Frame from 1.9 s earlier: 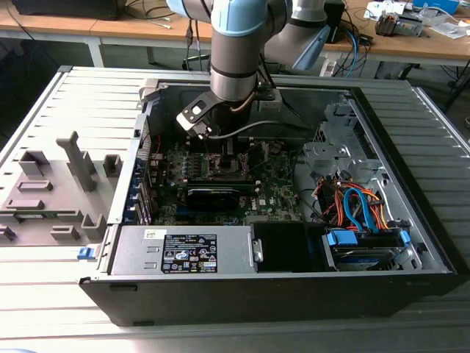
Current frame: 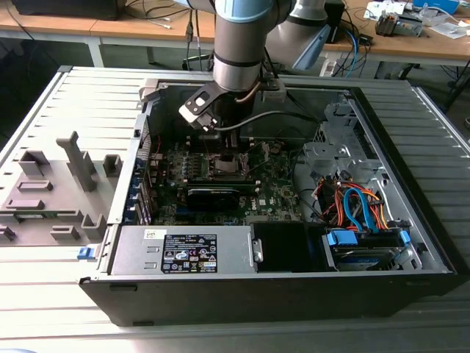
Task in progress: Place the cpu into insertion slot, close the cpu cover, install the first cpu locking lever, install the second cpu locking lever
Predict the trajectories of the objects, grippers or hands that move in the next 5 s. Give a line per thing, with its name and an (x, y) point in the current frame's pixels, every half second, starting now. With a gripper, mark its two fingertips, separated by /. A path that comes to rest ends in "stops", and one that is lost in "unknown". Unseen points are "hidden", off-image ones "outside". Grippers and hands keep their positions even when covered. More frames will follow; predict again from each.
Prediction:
gripper: (226, 161)/(226, 161) (227, 154)/(227, 154) (227, 150)/(227, 150) (227, 150)/(227, 150) (227, 150)/(227, 150) (228, 150)/(227, 150) (232, 151)/(231, 151) (238, 151)/(238, 151) (244, 150)/(244, 150) (249, 148)/(249, 147) (258, 147)/(257, 147)

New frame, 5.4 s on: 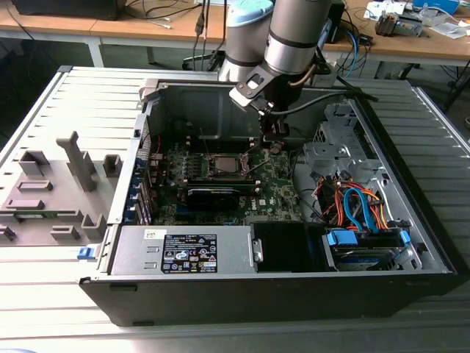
metal cpu socket cover: (256, 158) (256, 158) (256, 158) (256, 158) (254, 158) (250, 156) (247, 156) (244, 155) (240, 156) (236, 157) (231, 161)
gripper: (265, 147)/(265, 147) (272, 148)/(272, 147) (276, 149)/(276, 149) (278, 151)/(278, 151) (276, 152)/(276, 152) (267, 152)/(267, 152) (259, 152)/(259, 152) (250, 153)/(249, 152) (246, 155)/(246, 155) (235, 158)/(235, 157) (227, 160)/(227, 160)

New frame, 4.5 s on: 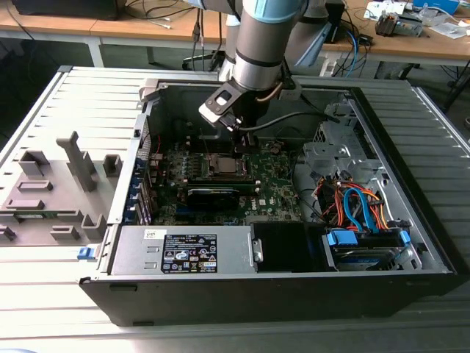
metal cpu socket cover: (236, 157) (231, 161) (228, 164) stops
gripper: (235, 158)/(235, 157) (227, 160)/(227, 160) (220, 164)/(220, 164) (219, 165)/(219, 165) (219, 166)/(218, 166) (219, 164)/(219, 164) (225, 163)/(225, 162) (226, 157)/(226, 156) stops

